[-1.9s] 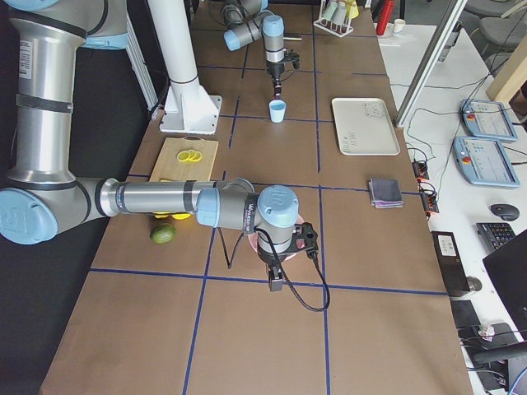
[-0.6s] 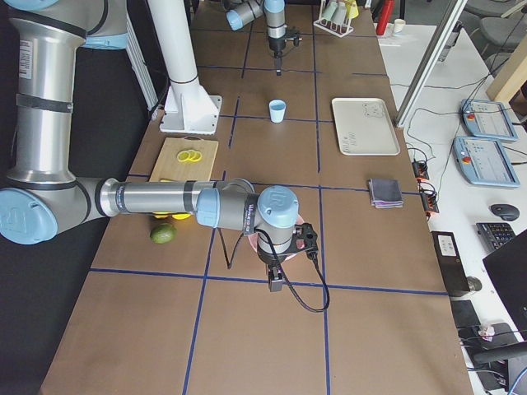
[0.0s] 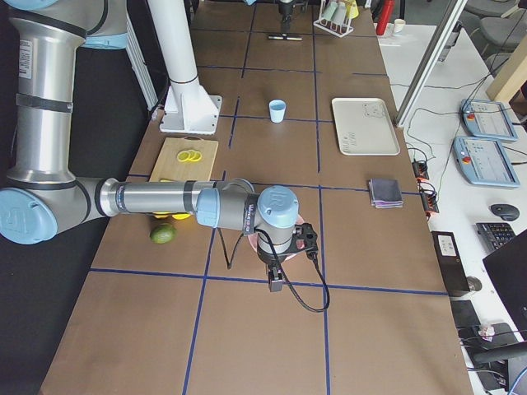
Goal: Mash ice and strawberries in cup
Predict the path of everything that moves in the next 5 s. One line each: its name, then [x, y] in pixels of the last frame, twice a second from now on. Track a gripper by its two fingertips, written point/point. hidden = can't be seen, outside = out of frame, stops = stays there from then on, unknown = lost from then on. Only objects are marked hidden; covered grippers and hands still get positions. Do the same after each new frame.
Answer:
steel muddler with black tip: [285, 38] [285, 38] [285, 38] [285, 38] [285, 38] [285, 38] [285, 38] [285, 38] [296, 37] [309, 36] [310, 44]
robot's left gripper: [287, 29]/[284, 39] [291, 5]/[288, 14] [295, 9]/[293, 16] [296, 19]/[295, 26] [294, 28]/[293, 35] [293, 33]/[291, 40] [293, 35]/[291, 41] [293, 39]/[292, 41] [299, 38]/[298, 40] [315, 37]/[312, 39] [324, 38]/[320, 39]

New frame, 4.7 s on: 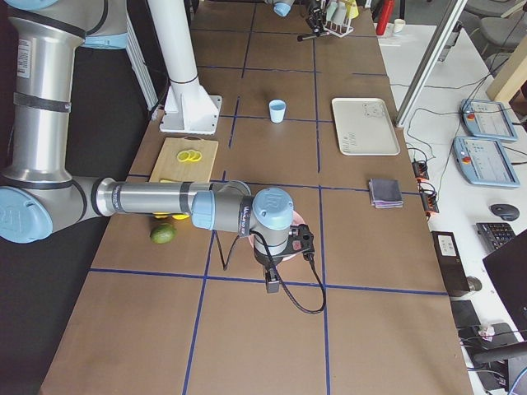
steel muddler with black tip: [314, 35] [307, 49] [301, 62] [295, 70] [288, 77] [282, 83] [281, 86] [282, 89] [284, 84] [287, 75] [289, 70]
robot's left gripper: [321, 36]/[318, 37] [322, 41]/[318, 42] [309, 59]/[303, 60] [300, 61]/[294, 62] [284, 76]/[278, 77] [283, 78]/[278, 79] [287, 77]/[282, 79] [286, 84]/[280, 85] [288, 75]/[283, 76] [293, 69]/[288, 71] [300, 68]/[295, 71]

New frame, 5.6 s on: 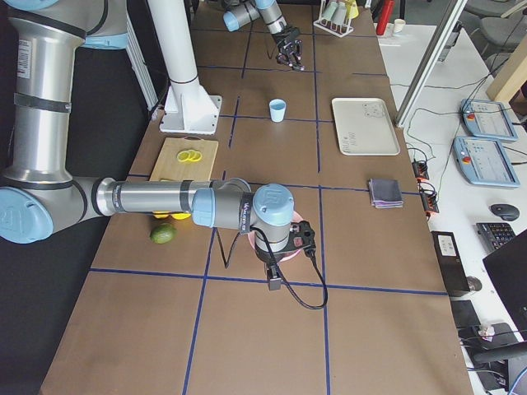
steel muddler with black tip: [291, 64] [294, 44] [295, 29] [290, 26] [287, 30] [286, 33] stops
robot's left gripper: [299, 66]/[294, 70] [306, 46]/[302, 50] [305, 30]/[304, 33] [297, 26]/[297, 29] [294, 29]/[294, 32] [293, 34]/[293, 36] [293, 33]/[292, 37] [294, 28]/[293, 36] [298, 9]/[297, 15] outside outside

